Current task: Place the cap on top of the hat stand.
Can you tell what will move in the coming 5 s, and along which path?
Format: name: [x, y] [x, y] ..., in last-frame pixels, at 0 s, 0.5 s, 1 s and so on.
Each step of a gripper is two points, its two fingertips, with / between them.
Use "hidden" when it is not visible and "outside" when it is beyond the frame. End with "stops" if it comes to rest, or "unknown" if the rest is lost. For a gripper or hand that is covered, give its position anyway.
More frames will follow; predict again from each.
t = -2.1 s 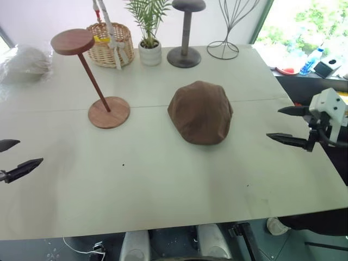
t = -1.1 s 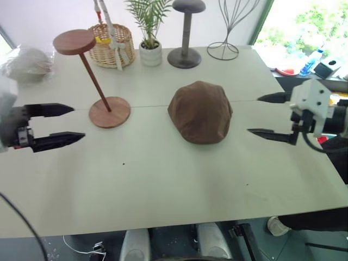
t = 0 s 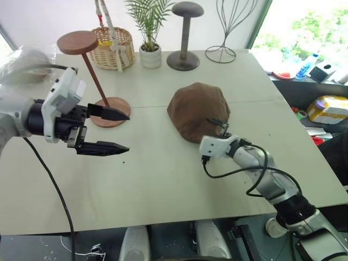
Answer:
brown flat cap: [200, 113] [201, 108] [202, 103] [181, 68] [79, 5] [37, 27] [50, 53] [51, 57] [57, 57] [66, 55] [68, 55]
left gripper: [130, 119]/[130, 149] [127, 113]/[129, 142] [123, 106]/[128, 135] [94, 90]/[105, 115] [22, 65]/[41, 83] outside outside [2, 48]/[17, 64] [11, 56]/[30, 72] [38, 64]/[63, 90] [82, 60]/[100, 98]
right gripper: [207, 119]/[201, 143] [208, 112]/[203, 130] [211, 107]/[208, 117] [211, 82]/[209, 88] outside [62, 21]/[61, 27] [69, 48]/[69, 63] [79, 36]/[79, 80] [102, 45]/[105, 87] [161, 67]/[157, 100] [208, 44]/[206, 72]

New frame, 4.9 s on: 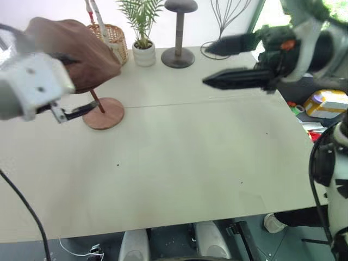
brown flat cap: [68, 55] [68, 55] [69, 54] [71, 54] [68, 44] [64, 40] [66, 58] [73, 63] [73, 63] [72, 62] [73, 66]
left gripper: [78, 61]/[99, 102] [97, 56]/[102, 82] [92, 69]/[96, 76] [92, 68]/[95, 72] [84, 52]/[88, 56] [60, 55]/[64, 62] [50, 73]/[56, 84] [40, 77]/[61, 105] [38, 80]/[61, 105] [44, 85]/[51, 92] [34, 84]/[44, 96]
right gripper: [204, 51]/[202, 81] [221, 16]/[219, 36] [222, 15]/[216, 35] [222, 17]/[215, 37] [221, 30]/[214, 48] [218, 36]/[212, 55] [222, 41]/[216, 60] [222, 40]/[218, 62] [220, 39]/[215, 60] stops

